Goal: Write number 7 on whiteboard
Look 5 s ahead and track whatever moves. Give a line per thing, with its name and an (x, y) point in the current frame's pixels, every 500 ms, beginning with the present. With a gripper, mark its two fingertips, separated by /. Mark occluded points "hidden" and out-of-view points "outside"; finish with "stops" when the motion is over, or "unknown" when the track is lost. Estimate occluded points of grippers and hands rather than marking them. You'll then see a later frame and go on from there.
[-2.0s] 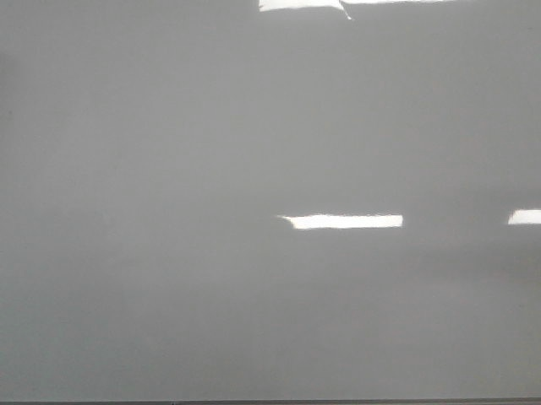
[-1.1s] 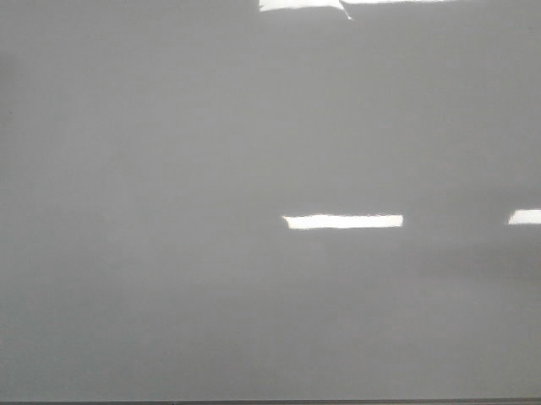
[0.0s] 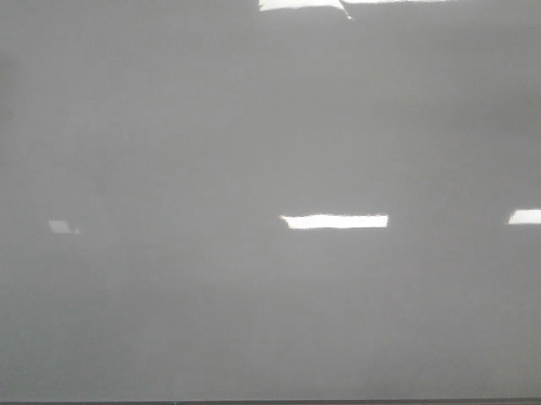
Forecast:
white marker with black tip and taped red piece: hidden hidden hidden hidden hidden hidden hidden hidden (58, 7) (165, 50) (252, 83)
left gripper: outside outside outside outside outside outside outside outside (55, 67)/(34, 68) (136, 130)/(133, 118) (201, 179)/(212, 158)

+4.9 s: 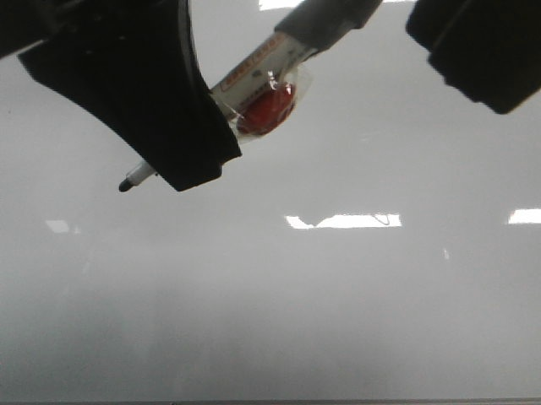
white marker with black tip and taped red piece: (251, 84) (255, 82) (258, 81) (294, 70) (475, 12) (478, 3) (473, 13) (477, 25) (471, 80) (495, 78) (504, 50)
left gripper: (200, 180)/(211, 159) (204, 178)/(216, 157) (208, 177)/(220, 155) (189, 143)/(207, 119) outside outside outside outside outside outside (330, 40)/(298, 30)
right gripper: (469, 89)/(424, 42) (418, 80)/(380, 42) (367, 72)/(336, 41) (358, 58)/(330, 35) outside (517, 4)/(511, 0) (513, 14)/(507, 7) (508, 25)/(503, 15) (498, 80)/(491, 66) outside outside

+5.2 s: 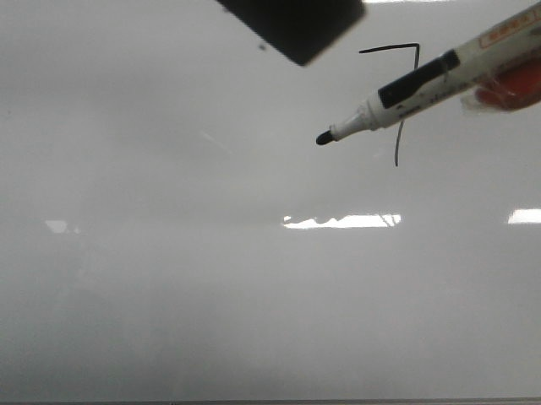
white marker with black tip and taped red piece: (499, 49) (500, 44) (494, 45) (411, 33) (279, 19) hidden hidden hidden hidden hidden hidden
left gripper: (330, 40)/(298, 30) (459, 146)/(420, 122) (440, 146)/(402, 133) (370, 120)/(335, 113) (257, 81)/(228, 80) outside outside outside outside outside outside

